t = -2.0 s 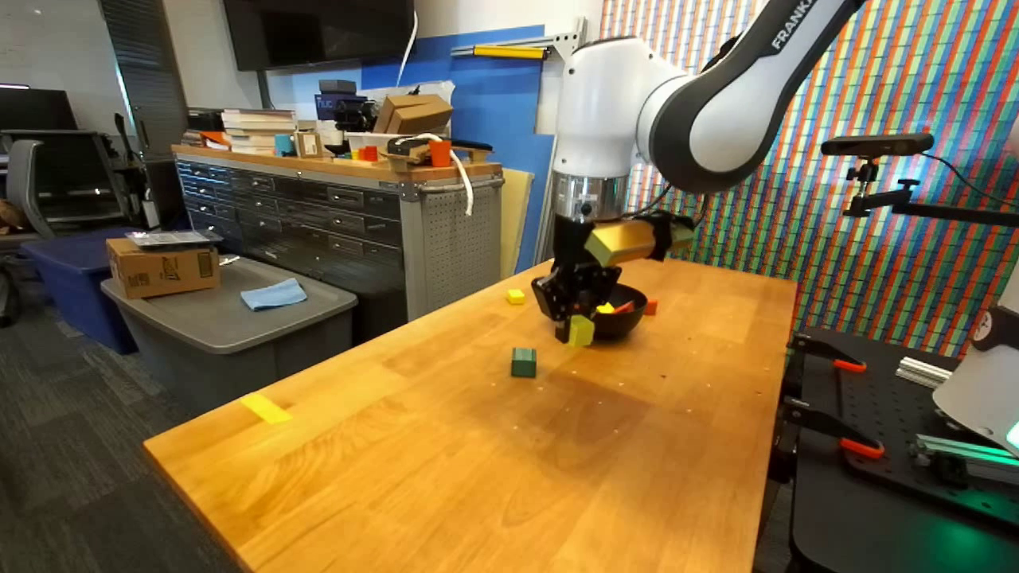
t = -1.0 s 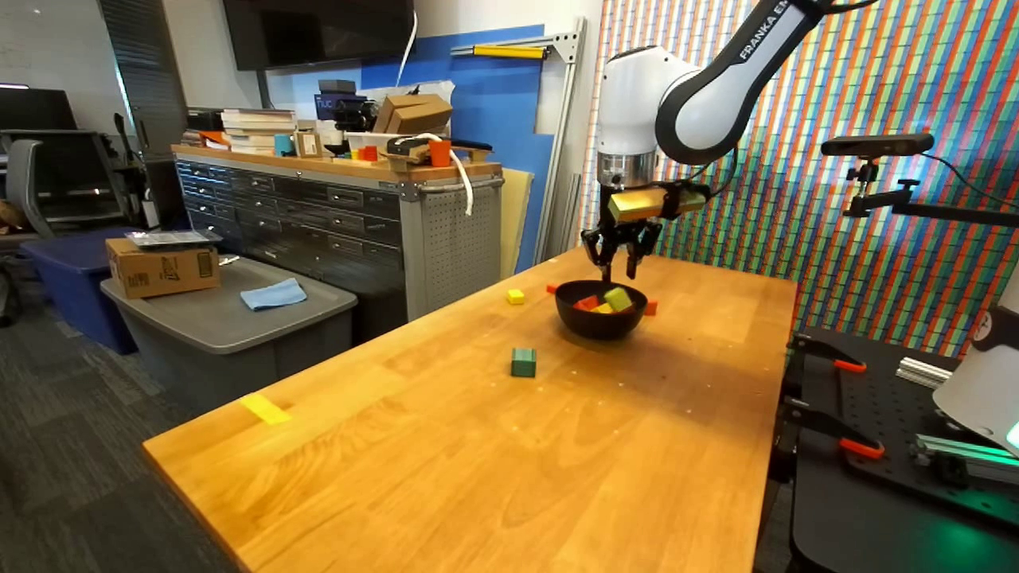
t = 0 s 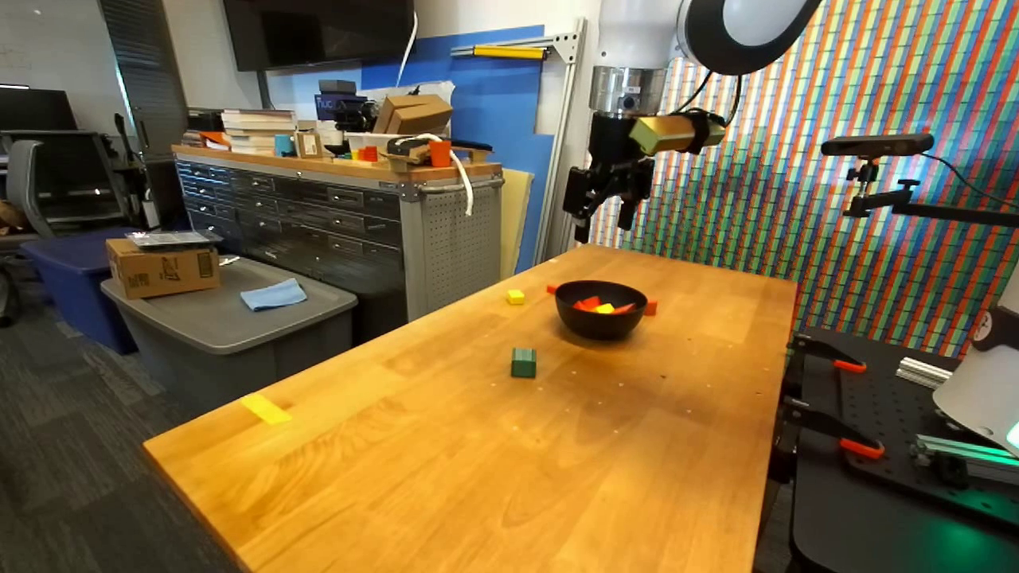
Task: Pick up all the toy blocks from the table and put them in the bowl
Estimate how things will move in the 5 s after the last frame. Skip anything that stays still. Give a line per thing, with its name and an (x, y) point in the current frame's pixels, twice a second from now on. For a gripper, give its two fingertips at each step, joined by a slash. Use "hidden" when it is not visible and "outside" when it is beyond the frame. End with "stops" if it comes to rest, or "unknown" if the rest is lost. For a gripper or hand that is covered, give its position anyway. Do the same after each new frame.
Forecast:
dark green block: (524, 363) (524, 363) (524, 363) (524, 363) (524, 363) (524, 363) (522, 363) (554, 319) (591, 268) (607, 280) (607, 301)
gripper: (621, 228)/(582, 241) (583, 253)/(545, 268) (555, 299)/(503, 310) (555, 336)/(498, 346) (549, 372)/(491, 375) (538, 360)/(487, 353) (535, 362)/(510, 359) (543, 321)/(519, 321) (593, 257)/(573, 263) (611, 257)/(583, 268) (620, 254)/(581, 270)

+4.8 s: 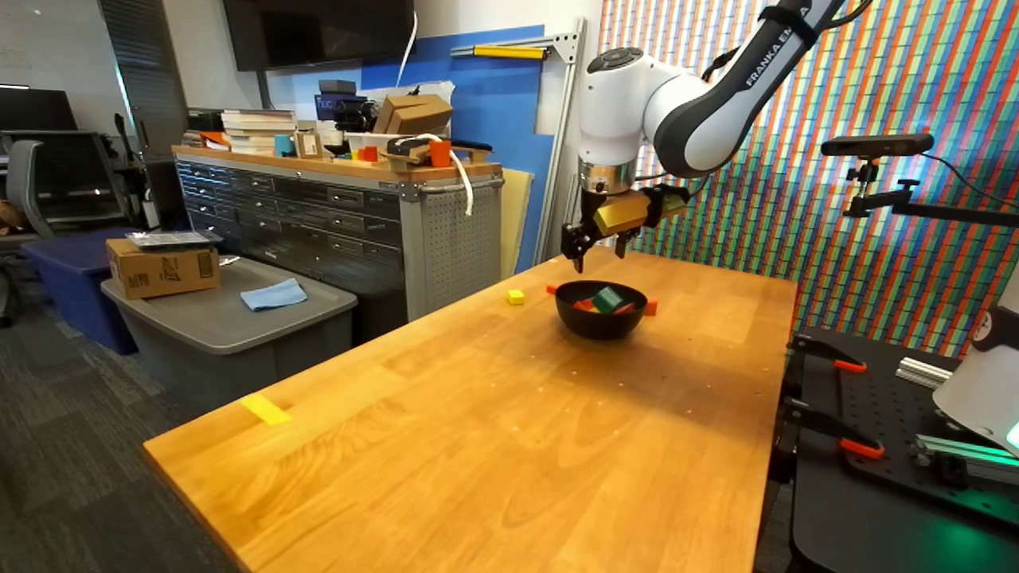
gripper: (616, 256)/(579, 270) (627, 252)/(594, 266) (636, 255)/(605, 267) (614, 236)/(584, 247) (548, 211)/(525, 224) (532, 229)/(516, 243) (533, 232)/(517, 247) (528, 254)/(511, 269) (520, 268)/(499, 281) (527, 286)/(503, 301) (523, 295)/(508, 304)

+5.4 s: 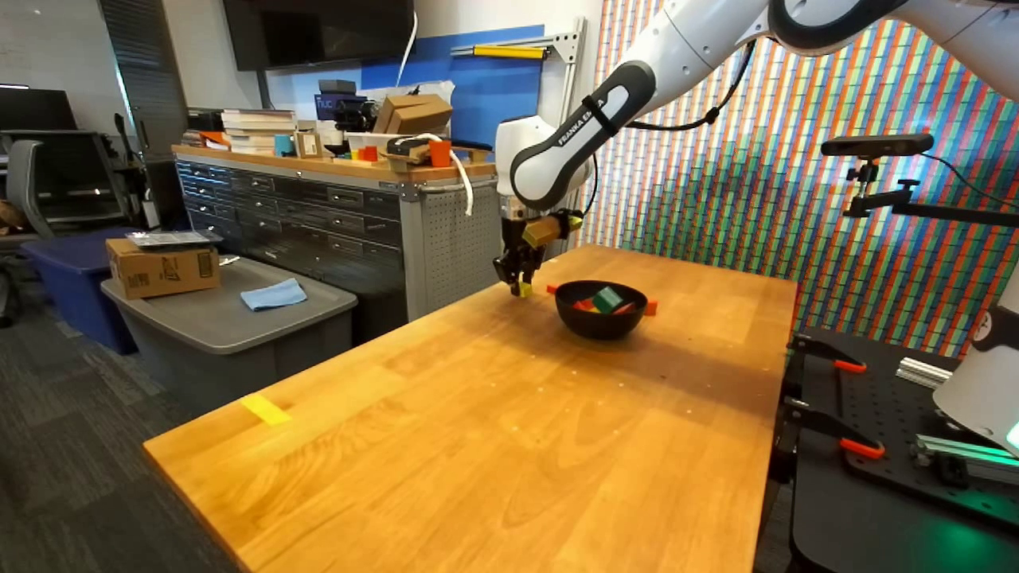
yellow block: (522, 290) (549, 289) (576, 288) (586, 301) stops
gripper: (527, 289)/(517, 295) (541, 245)/(531, 249) (584, 266)/(576, 270) (602, 286)/(585, 294) (606, 262)/(583, 273) (594, 219)/(571, 229) (574, 246)/(552, 259) (573, 261)/(551, 275) (570, 270)/(546, 282) (566, 276)/(541, 287) (565, 291)/(550, 299)

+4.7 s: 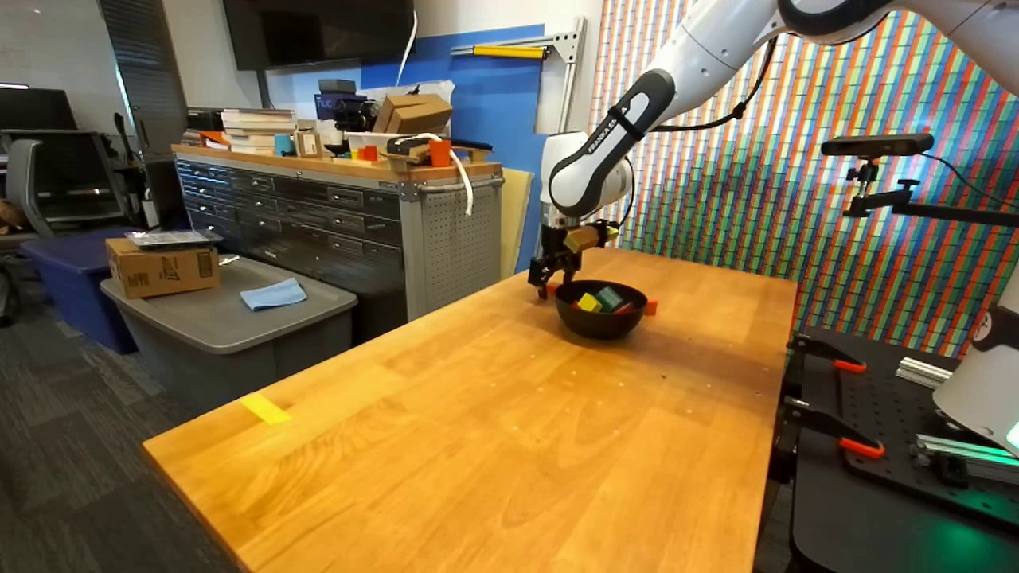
red block: (554, 290) (554, 288) (553, 273) (569, 246) (579, 297) stops
gripper: (567, 289)/(545, 300) (562, 291)/(552, 296) (557, 274)/(548, 278) (575, 244)/(568, 249) (603, 267)/(589, 279) (625, 255)/(604, 269) (678, 251)/(649, 259) (689, 266)/(655, 271) (661, 253)/(623, 255) (642, 263)/(603, 265) (638, 280)/(600, 283)

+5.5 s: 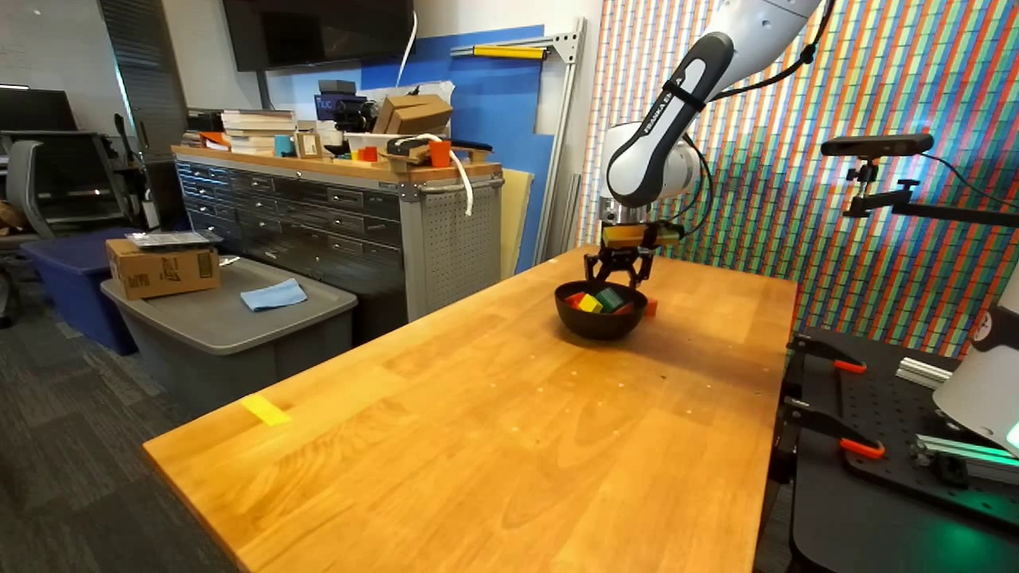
gripper: (632, 297)/(602, 300) (618, 298)/(606, 298) (606, 247)/(595, 248) (607, 242)/(597, 245) (625, 258)/(601, 267) (647, 245)/(615, 256) (662, 254)/(629, 263) (681, 277)/(645, 285) (681, 285)/(644, 291) (664, 278)/(627, 282) (664, 288)/(626, 293)

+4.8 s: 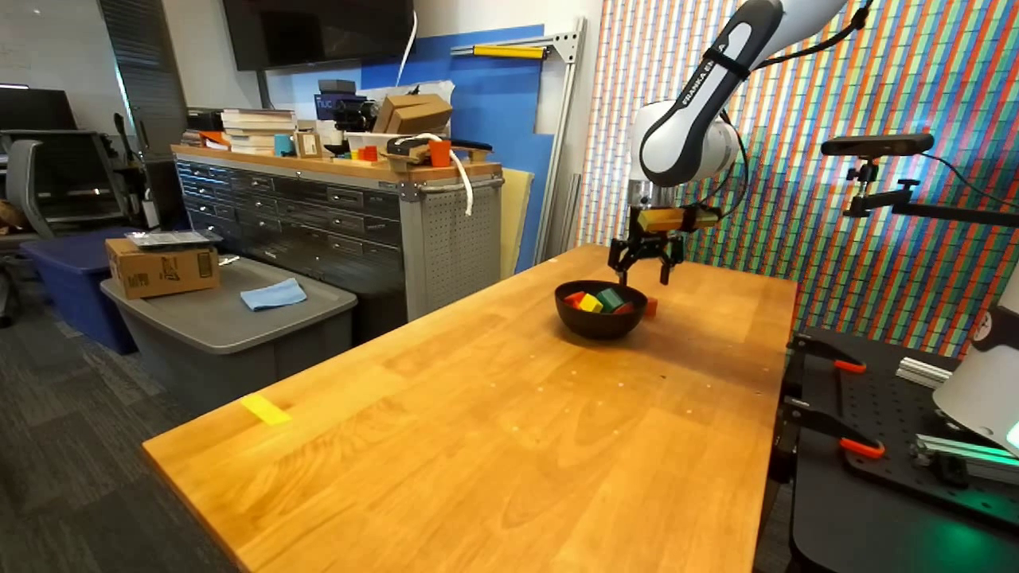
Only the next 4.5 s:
orange block: (648, 307) (648, 307) (645, 302) (631, 263) (607, 227) (588, 246) (600, 289) stops
gripper: (663, 284)/(625, 289) (660, 296)/(628, 301) (653, 308)/(636, 309) (636, 269)/(619, 270) (604, 208)/(589, 211) (590, 243)/(575, 249) (597, 262)/(571, 275) (604, 228)/(580, 248) (634, 187)/(620, 209) (637, 189)/(624, 211)

